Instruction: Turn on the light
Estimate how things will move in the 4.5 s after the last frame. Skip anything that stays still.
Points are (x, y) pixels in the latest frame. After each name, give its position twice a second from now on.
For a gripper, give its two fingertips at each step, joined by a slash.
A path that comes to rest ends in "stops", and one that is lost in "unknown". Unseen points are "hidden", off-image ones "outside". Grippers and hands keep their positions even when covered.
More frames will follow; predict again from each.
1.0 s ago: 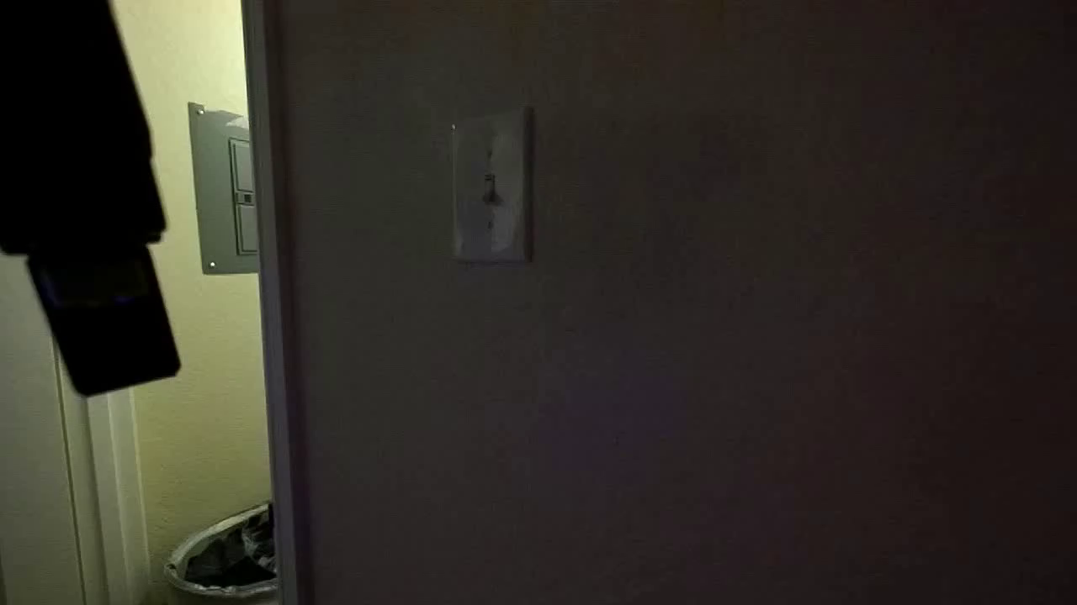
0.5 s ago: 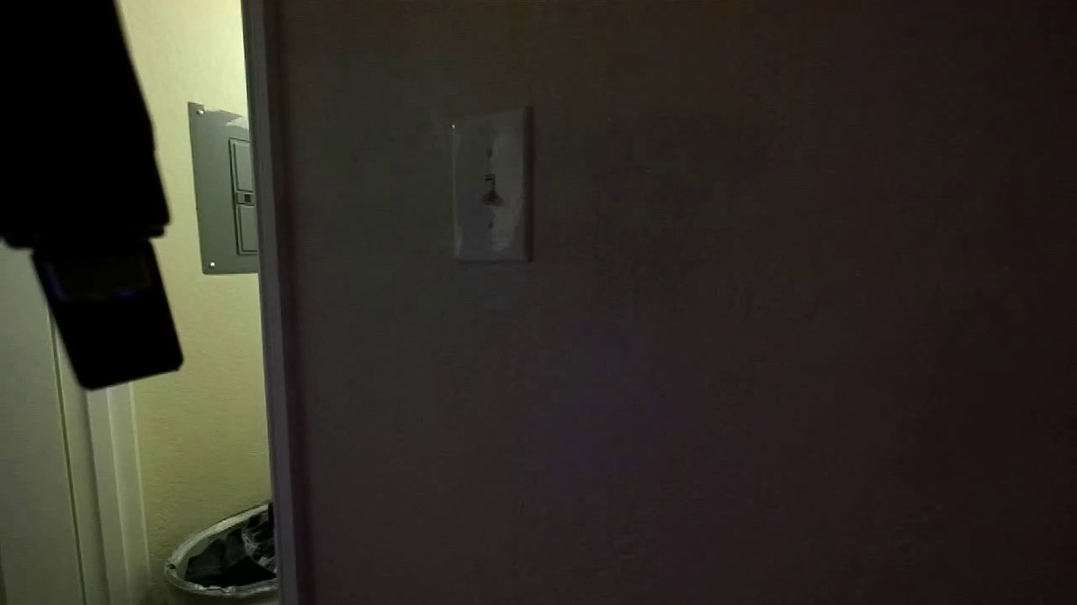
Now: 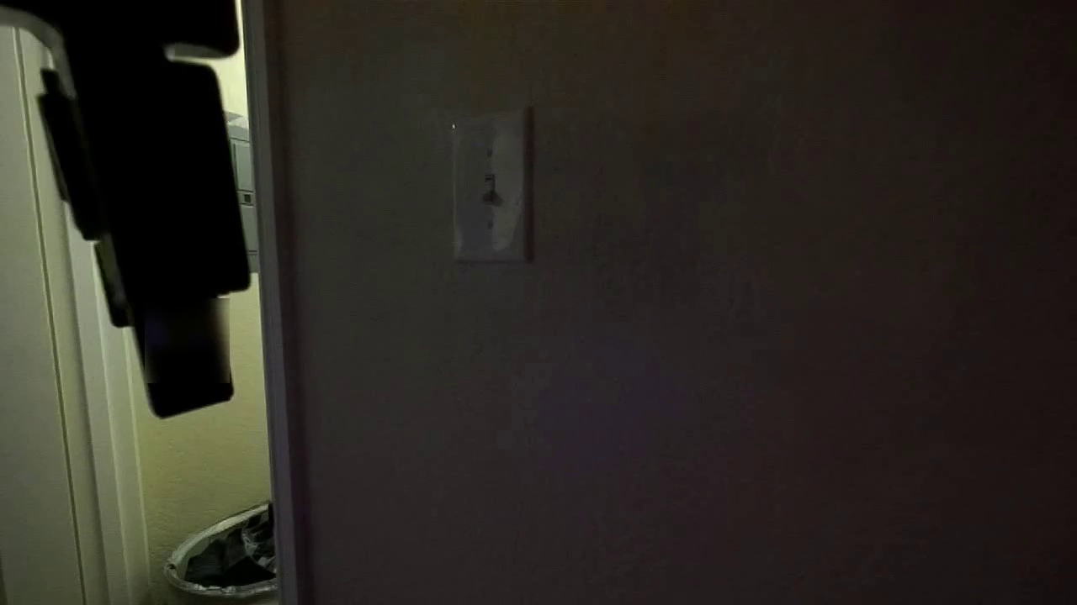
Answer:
gripper: (190, 400)/(145, 322) (297, 378)/(220, 333) (411, 275)/(328, 260) (458, 245)/(398, 239) (482, 243)/(466, 242) (485, 235)/(480, 235) (488, 203)/(482, 203) (455, 234)/(450, 233) (333, 353)/(328, 350) (177, 427)/(164, 418)

